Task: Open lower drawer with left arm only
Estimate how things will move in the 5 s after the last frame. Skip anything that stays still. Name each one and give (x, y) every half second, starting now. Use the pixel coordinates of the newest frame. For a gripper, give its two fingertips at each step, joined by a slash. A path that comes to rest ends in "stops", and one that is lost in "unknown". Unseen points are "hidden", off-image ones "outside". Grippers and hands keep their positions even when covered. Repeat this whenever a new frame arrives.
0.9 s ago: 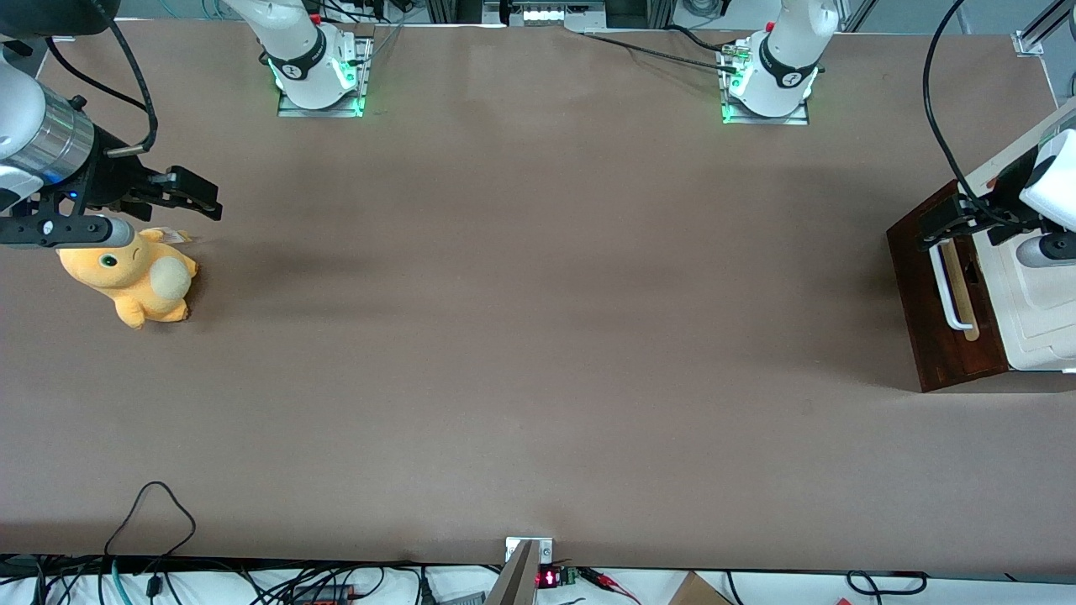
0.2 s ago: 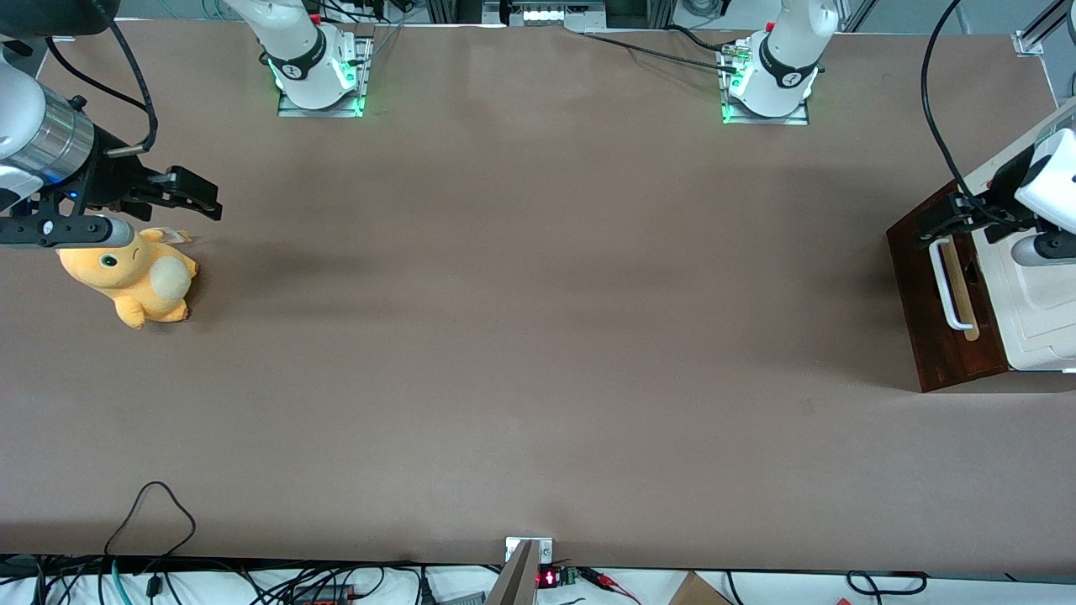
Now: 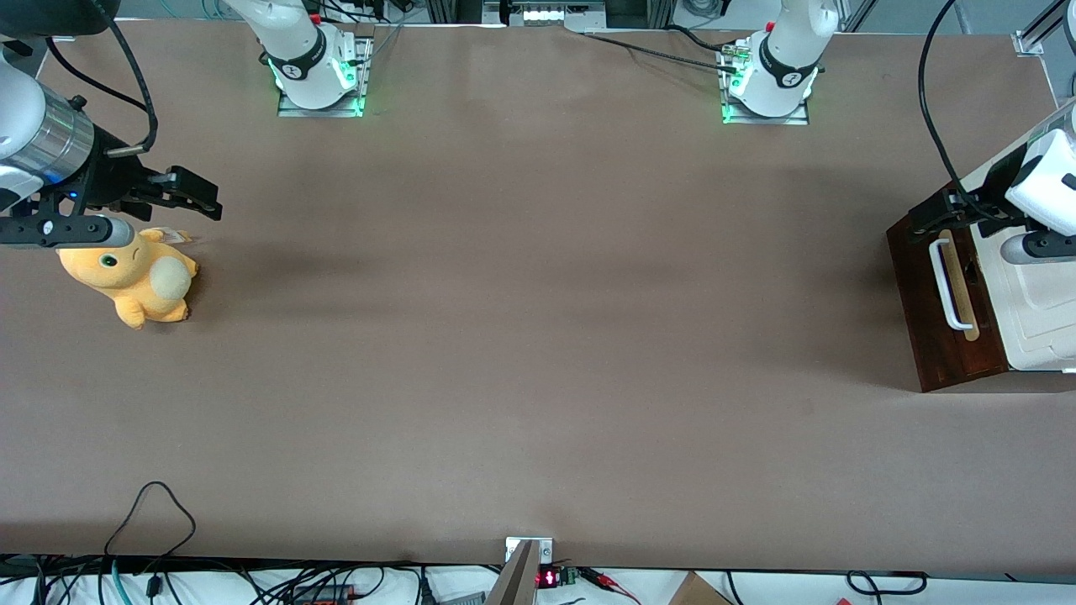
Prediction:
gripper: (911, 237)/(978, 232) (908, 239)/(976, 239) (903, 252)/(977, 250) (873, 249)/(935, 234) (881, 259)/(929, 248) (913, 269)/(956, 261) (932, 272)/(969, 266) (940, 273)/(965, 269) (935, 276)/(959, 272) stops

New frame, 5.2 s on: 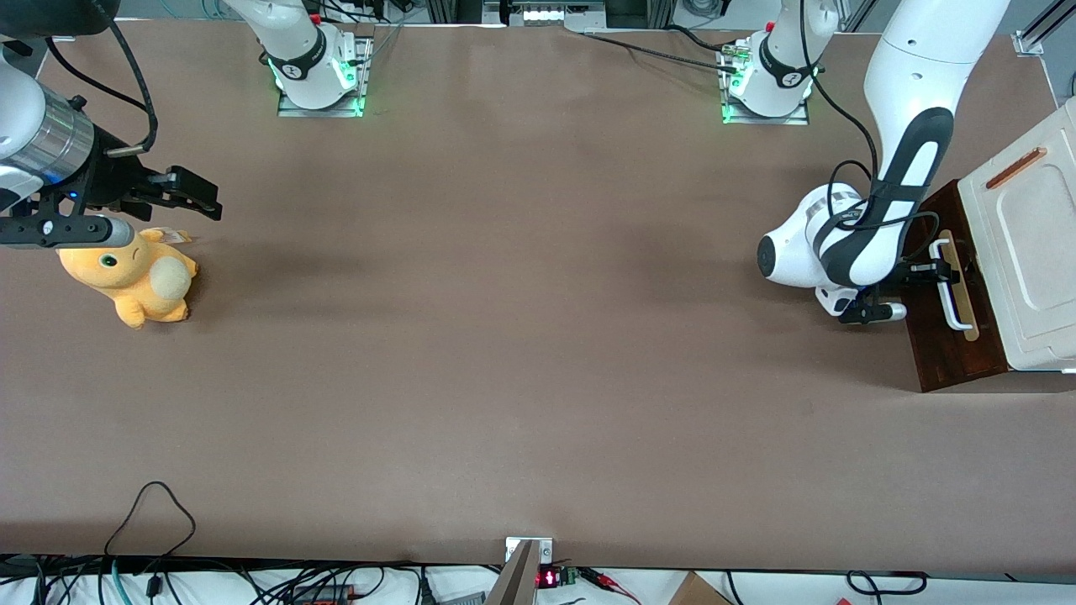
wooden drawer with white handle: (1014, 284) (1009, 284) (991, 286) (971, 286) (957, 287) stops
gripper: (945, 280)/(959, 277) (946, 280)/(955, 278) (929, 281)/(937, 280) (905, 283)/(912, 282) (894, 284)/(901, 282) (871, 286)/(897, 280) (844, 292)/(892, 276) (841, 277)/(904, 260) (863, 245)/(934, 238) (897, 222)/(964, 222) (900, 223)/(968, 225)

